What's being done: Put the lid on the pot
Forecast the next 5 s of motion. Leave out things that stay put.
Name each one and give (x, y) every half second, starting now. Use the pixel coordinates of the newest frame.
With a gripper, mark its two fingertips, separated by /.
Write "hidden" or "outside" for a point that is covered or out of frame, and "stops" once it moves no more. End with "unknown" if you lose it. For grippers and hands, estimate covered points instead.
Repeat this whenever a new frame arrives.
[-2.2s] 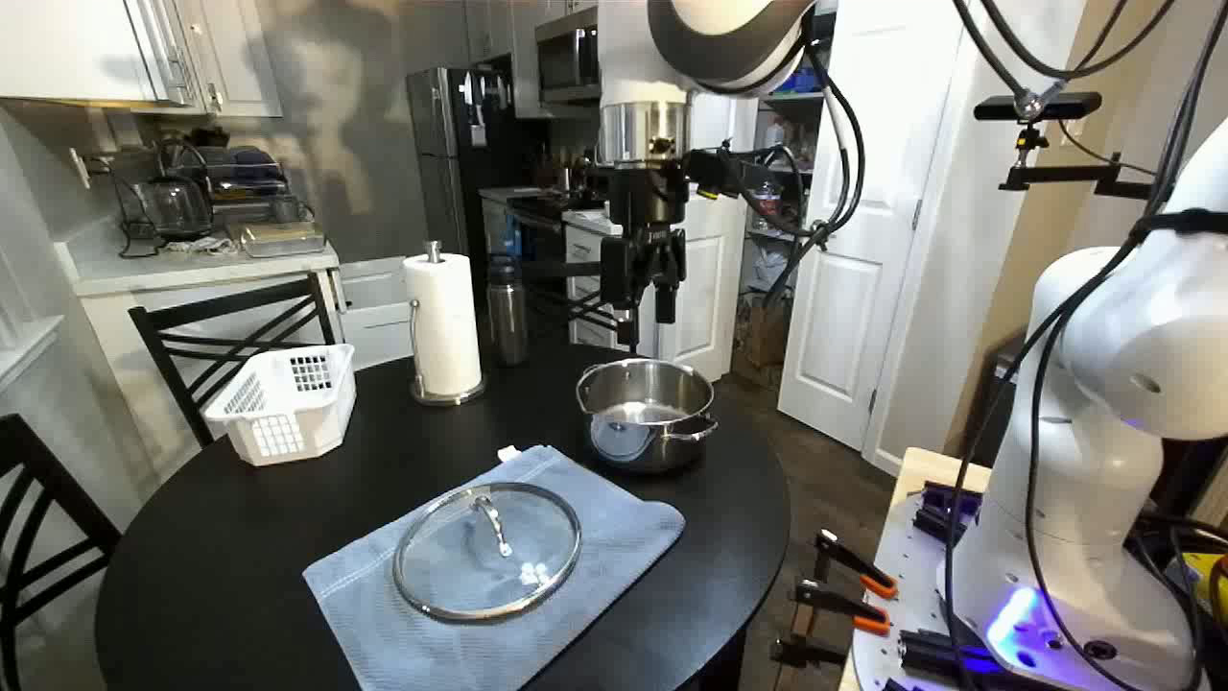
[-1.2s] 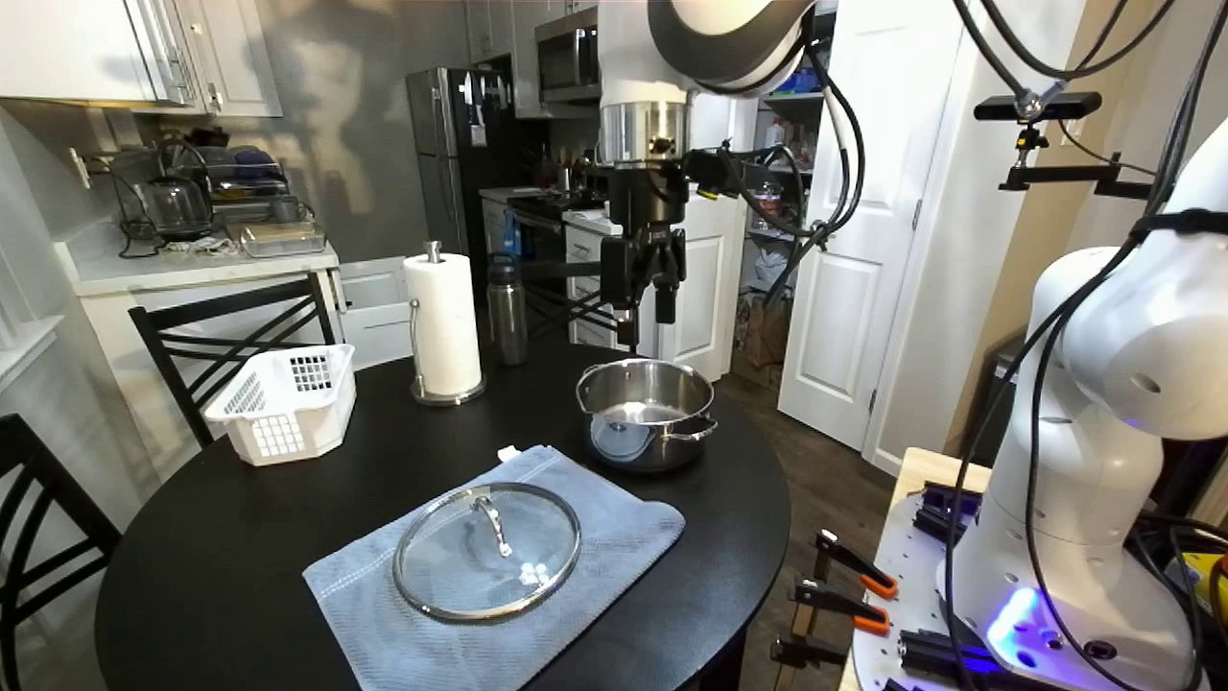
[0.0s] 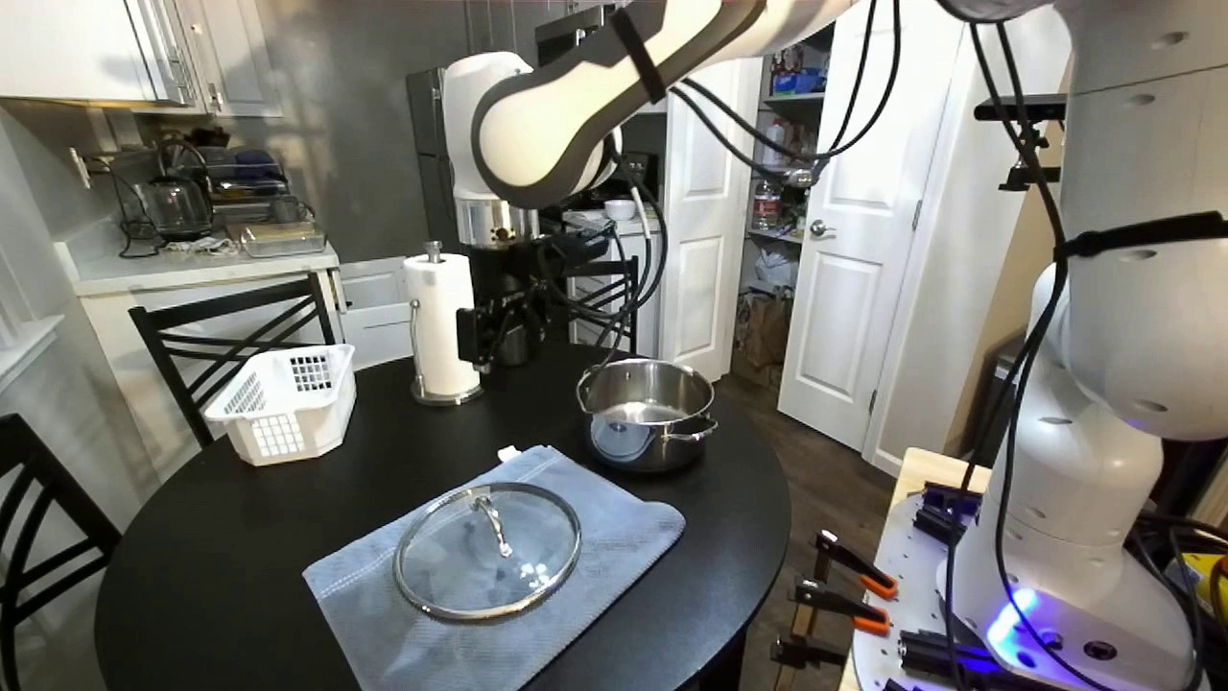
gripper: (535, 359)/(493, 385) (515, 385)/(473, 416) (490, 403)/(436, 431) (477, 438)/(414, 454) (506, 476)/(444, 494) (521, 504)/(461, 525) (518, 513)/(458, 537) (497, 513)/(456, 527) (487, 510)/(477, 514) (491, 510)/(476, 516) (509, 503)/(472, 520)

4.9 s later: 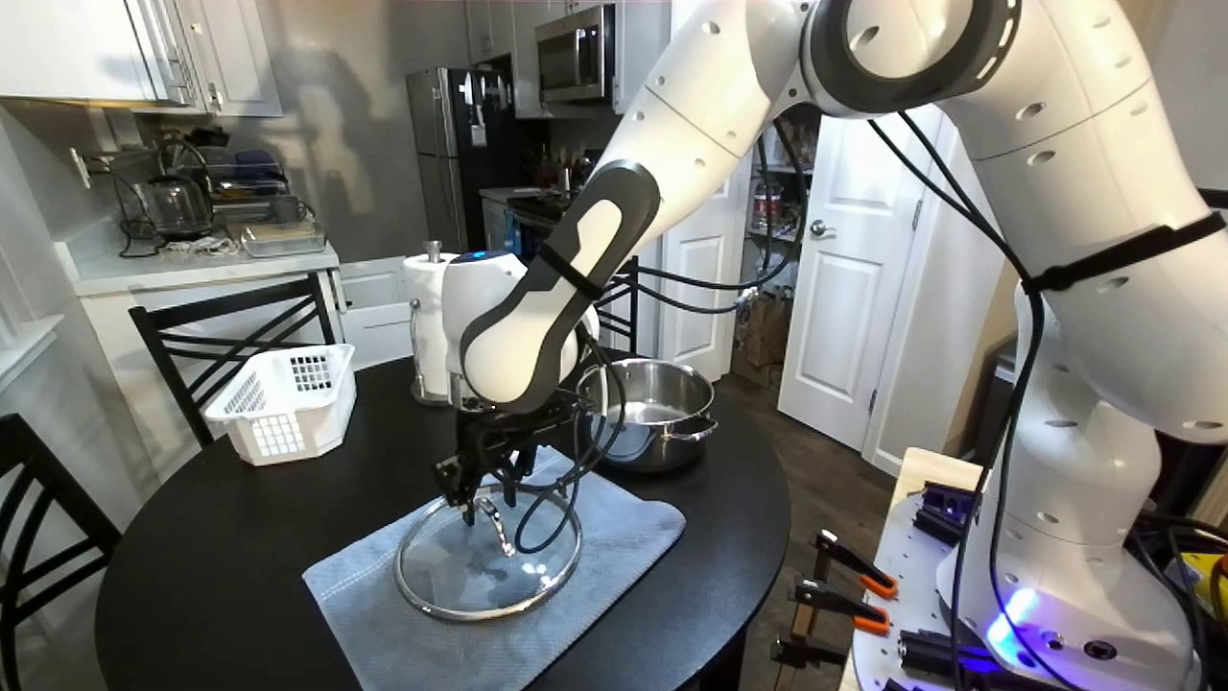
glass pot lid: (487, 549) (487, 549) (487, 549) (492, 513) (508, 455) (538, 401) (587, 376) (624, 374) (635, 375) stops
gripper: (509, 504)/(471, 520) (499, 512)/(487, 517) (498, 513)/(487, 517) (507, 476)/(497, 480) (518, 421)/(507, 423) (548, 367)/(538, 366) (599, 349)/(590, 347) (636, 349)/(627, 347) (643, 351)/(634, 348) (645, 356)/(637, 353) (631, 359)/(622, 357)

